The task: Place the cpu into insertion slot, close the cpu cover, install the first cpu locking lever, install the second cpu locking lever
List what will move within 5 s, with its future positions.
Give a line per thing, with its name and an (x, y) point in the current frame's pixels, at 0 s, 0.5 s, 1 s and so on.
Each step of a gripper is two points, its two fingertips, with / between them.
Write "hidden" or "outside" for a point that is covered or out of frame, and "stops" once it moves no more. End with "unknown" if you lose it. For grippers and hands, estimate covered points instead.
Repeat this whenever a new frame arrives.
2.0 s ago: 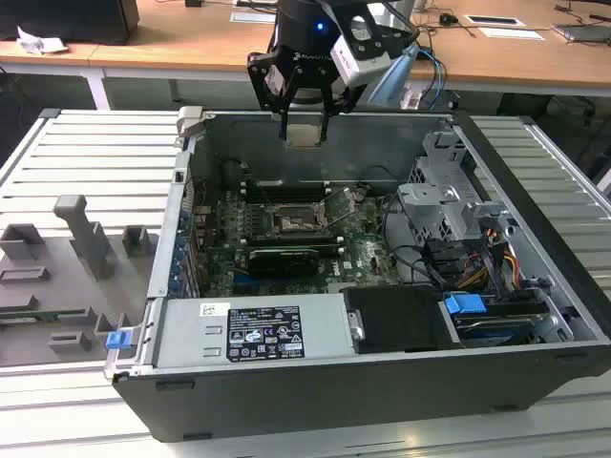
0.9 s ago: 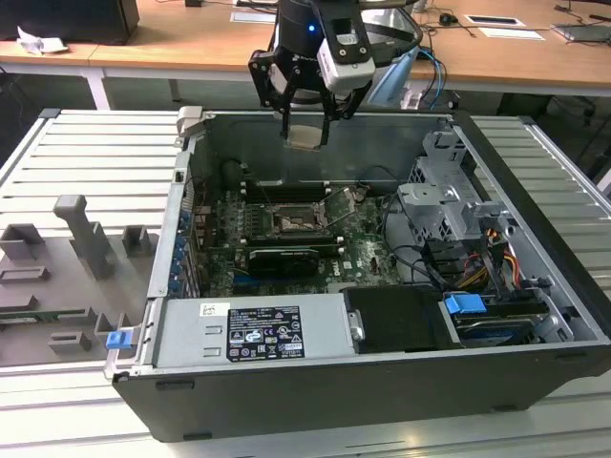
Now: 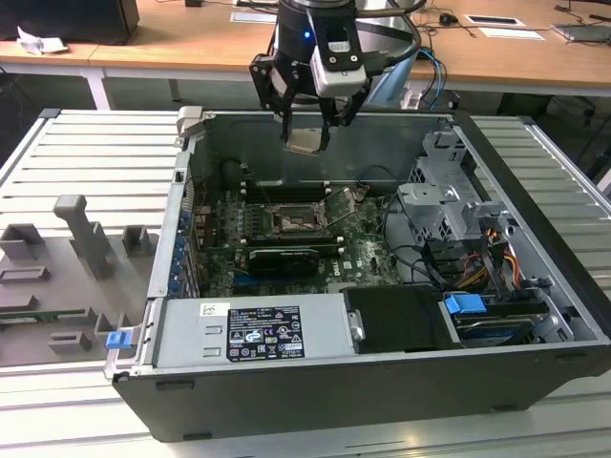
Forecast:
gripper: (321, 150)/(289, 143) (322, 151)/(290, 143) (322, 152)/(291, 143) (322, 153)/(293, 143) (323, 154)/(294, 143) (323, 156)/(296, 143) (323, 157)/(297, 143) (323, 159)/(299, 144) (323, 162)/(301, 145) stops

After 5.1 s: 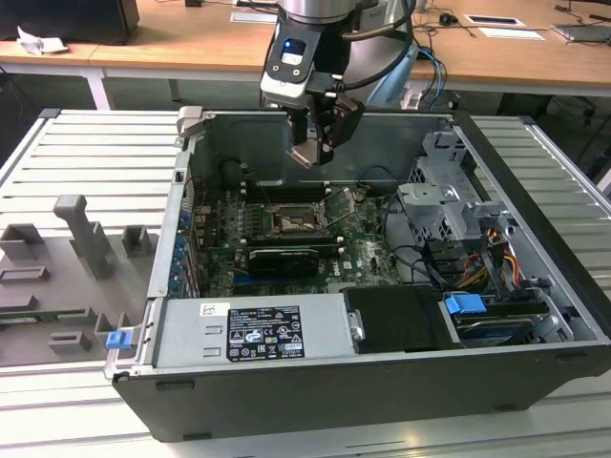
square silver CPU chip: (310, 152) (311, 153) (311, 154) (312, 156) (312, 158) (312, 160) (313, 161) (313, 163) (313, 167) (313, 173) (312, 178)
gripper: (322, 166)/(301, 150) (322, 167)/(301, 150) (322, 168)/(302, 151) (321, 171)/(305, 152) (320, 173)/(308, 153) (319, 175)/(310, 154) (318, 176)/(311, 156) (317, 179)/(311, 158) (316, 183)/(312, 163) (315, 191)/(311, 170) (315, 194)/(311, 173)

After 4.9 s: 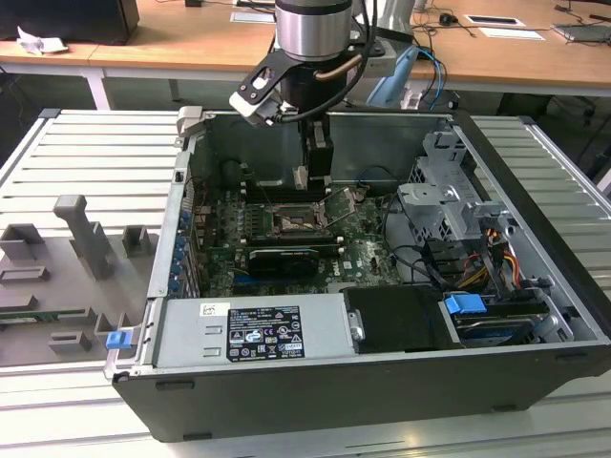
square silver CPU chip: (312, 177) (311, 180) (311, 182) (311, 184) (310, 186) (306, 193) (302, 198) (301, 201) stops
gripper: (315, 193)/(311, 172) (314, 196)/(310, 175) (314, 198)/(310, 177) (313, 199)/(310, 179) (313, 202)/(310, 181) (309, 210)/(306, 189) (304, 214)/(301, 193) (303, 217)/(300, 197) stops

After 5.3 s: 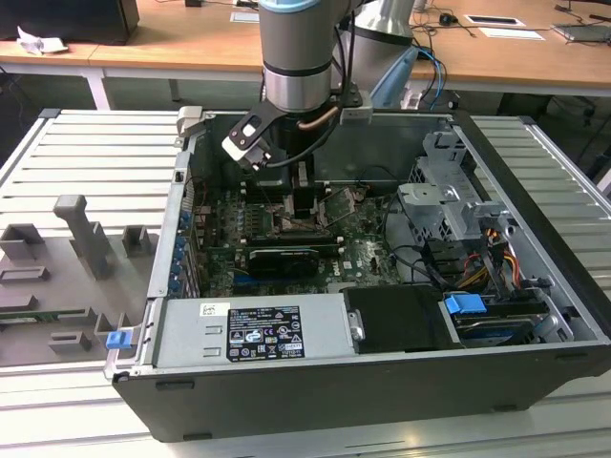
square silver CPU chip: (301, 205) (300, 207) (300, 209) (299, 211) (298, 213) stops
gripper: (302, 221)/(300, 201) (302, 221)/(299, 201) (301, 223)/(298, 203) (300, 227)/(298, 207) (298, 229)/(296, 209) (298, 230)/(296, 211) (298, 232)/(296, 212) (298, 233)/(296, 214) (298, 235)/(295, 212) (298, 233)/(296, 210) (297, 226)/(296, 210)

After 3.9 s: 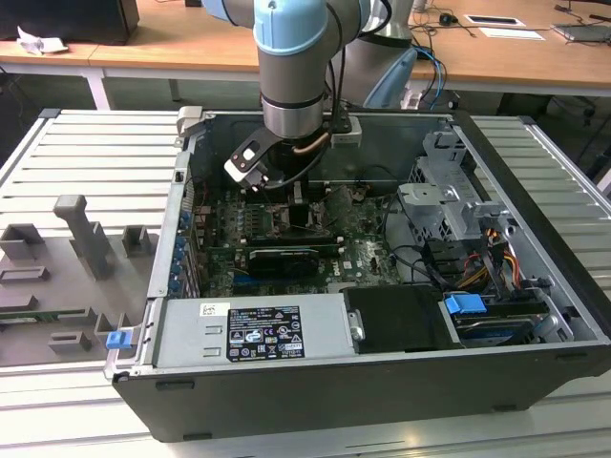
gripper: (298, 235)/(295, 212) (298, 233)/(296, 210) (297, 227)/(296, 210) (297, 219)/(296, 213) (296, 214)/(296, 214) (296, 213)/(296, 213) (297, 212)/(297, 211) (297, 211)/(297, 211) (305, 212)/(305, 212) (306, 210)/(306, 210) (311, 207)/(311, 207)

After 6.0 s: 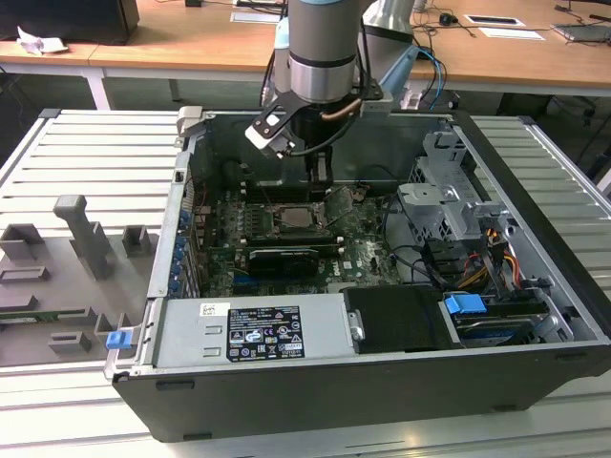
gripper: (315, 203)/(315, 203) (318, 200)/(318, 200) (326, 197)/(326, 197) (338, 196)/(338, 196) (349, 195)/(349, 195) (354, 195)/(354, 195) (357, 196)/(357, 195) (360, 196)/(360, 195) (364, 197)/(364, 197) (363, 203)/(363, 203) (358, 204)/(358, 203)

